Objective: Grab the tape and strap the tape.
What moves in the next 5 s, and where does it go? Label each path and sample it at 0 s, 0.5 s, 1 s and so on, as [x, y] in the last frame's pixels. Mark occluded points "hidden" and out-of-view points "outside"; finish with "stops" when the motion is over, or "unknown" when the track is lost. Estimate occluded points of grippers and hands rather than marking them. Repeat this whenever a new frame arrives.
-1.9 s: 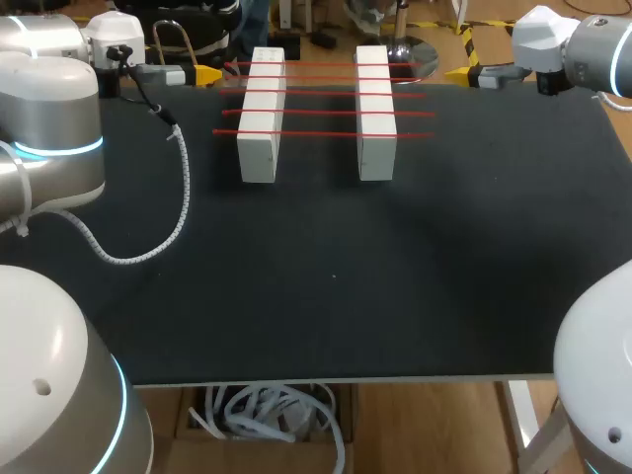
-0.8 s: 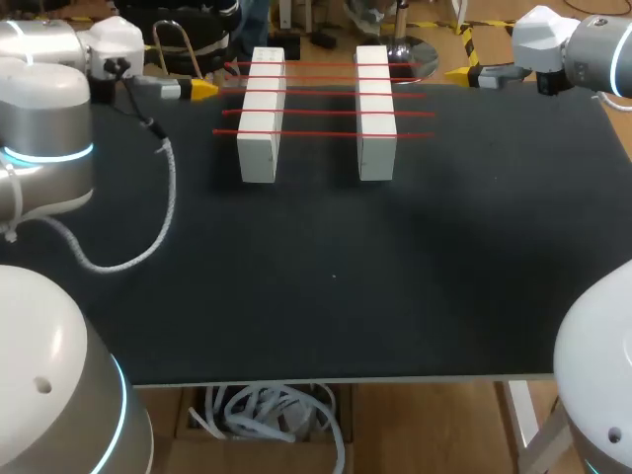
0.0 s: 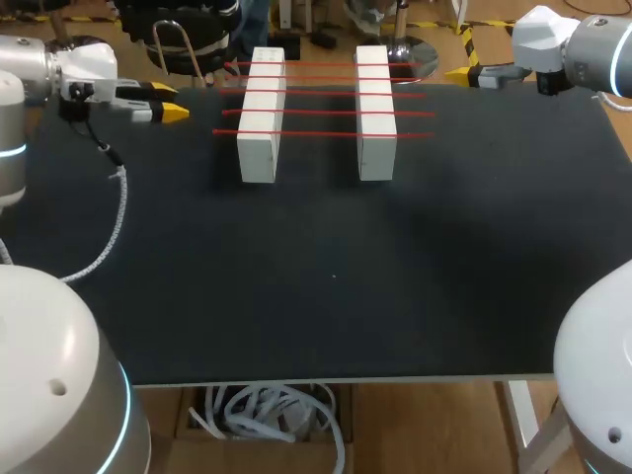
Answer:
robot's left gripper: [175, 102] [179, 109] [185, 117] [193, 121] [206, 125] [210, 128] stops

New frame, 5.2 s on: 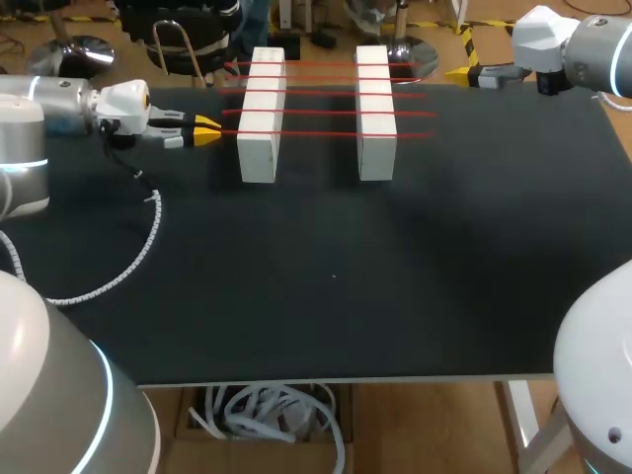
red zip tie: [324, 133] [323, 123] [322, 114] [329, 98] [349, 72] [360, 60] [362, 59] [380, 48] [394, 43] [399, 39] [400, 37]
robot's left gripper: [214, 130] [215, 132] [213, 104] [231, 77] [249, 52] [253, 46] [258, 47] [281, 30] [294, 35] [296, 32] [299, 29]

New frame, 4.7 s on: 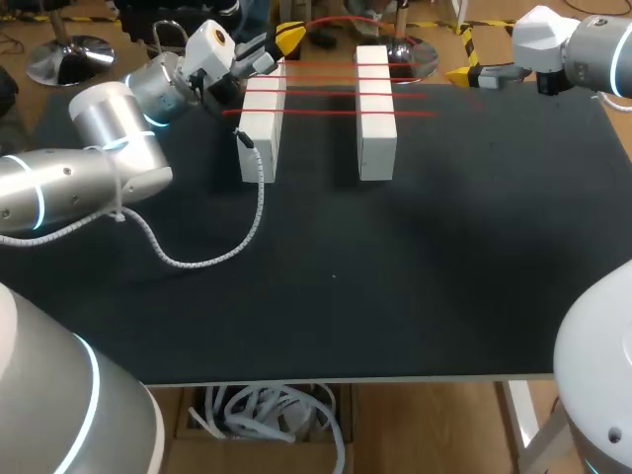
red zip tie: [400, 38] [400, 37] [400, 37] [409, 27] [408, 29] stops
robot's right gripper: [479, 53] [479, 53] [479, 53] [483, 27] [497, 39] [487, 53] [485, 49] [477, 46] [467, 47] [480, 46] [477, 53]

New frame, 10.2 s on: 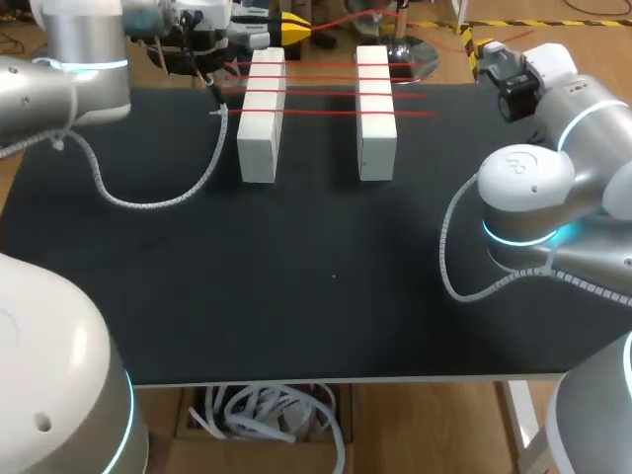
red zip tie: [415, 26] [416, 25] [417, 26] [417, 25] [417, 25] [419, 29] [422, 39] [425, 49] [428, 58] [431, 67] [432, 72]
robot's left gripper: [303, 28] [307, 30] [308, 33] [312, 32] [320, 41] [335, 41] [344, 33] [347, 33] stops
robot's right gripper: [479, 51] [479, 51] [479, 51] [479, 51] [479, 51] [479, 51] [479, 51] [479, 51] [479, 51] [486, 50] [493, 45]

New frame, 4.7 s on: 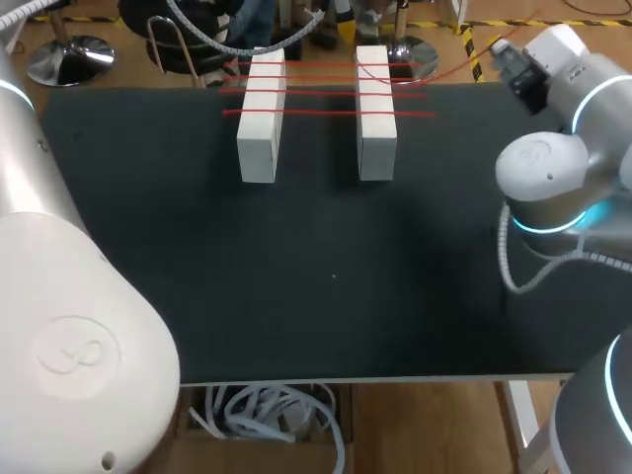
red zip tie: [433, 71] [431, 72] [429, 73] [426, 74] [419, 75] [411, 77] [399, 79] [389, 81] [382, 81] hidden hidden
robot's right gripper: [493, 47] [494, 41] [492, 35] [485, 33] [471, 35] [459, 34] [444, 31] [421, 43] [420, 41] [412, 38] [407, 38]

